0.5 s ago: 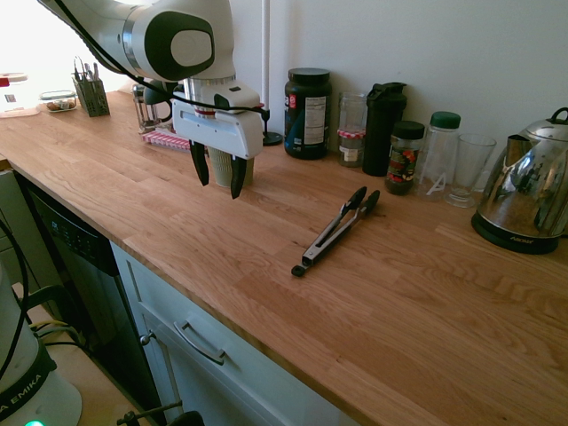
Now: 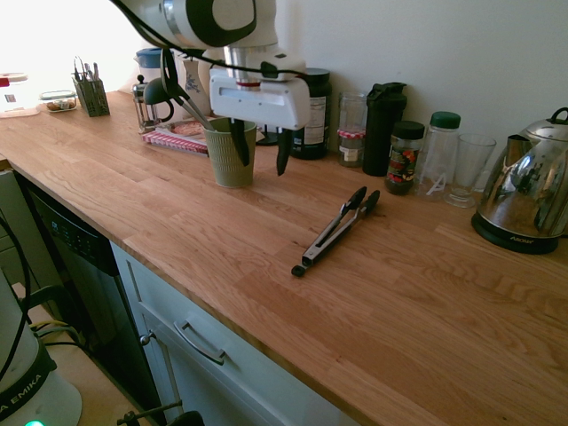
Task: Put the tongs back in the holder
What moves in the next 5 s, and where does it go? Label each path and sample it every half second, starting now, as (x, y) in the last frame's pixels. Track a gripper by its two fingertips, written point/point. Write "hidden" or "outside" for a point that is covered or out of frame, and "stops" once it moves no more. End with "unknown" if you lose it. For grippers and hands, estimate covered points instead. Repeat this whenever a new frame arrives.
metal tongs with black tips: (339, 228) (339, 228) (339, 228) (339, 228) (338, 228) (335, 227) (329, 217) (323, 154) (318, 90) (287, 43) (237, 44)
gripper: (280, 172)/(248, 162) (341, 182)/(304, 172) (352, 199)/(317, 189) (357, 208)/(323, 198) (352, 211)/(322, 202) (343, 211)/(330, 207) (337, 209)/(335, 208) (346, 154)/(345, 154) (346, 80)/(346, 80) outside (226, 9)/(226, 9)

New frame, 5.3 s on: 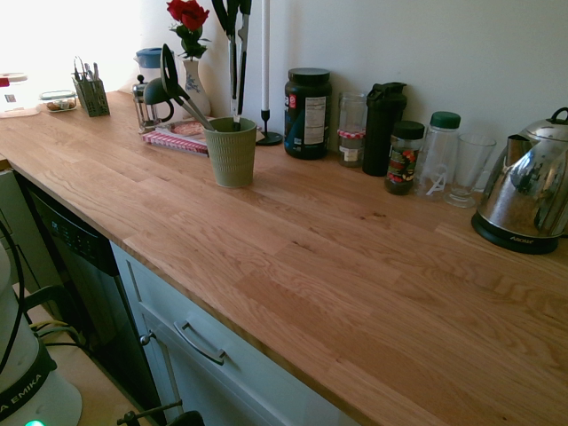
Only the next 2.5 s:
metal tongs with black tips: (238, 59) (251, 83) (250, 92) (248, 101) stops
gripper: (234, 32)/(234, 32) (246, 62)/(246, 62) (245, 79)/(245, 79) (243, 83)/(243, 83) (248, 89)/(237, 88) (255, 70)/(231, 69)

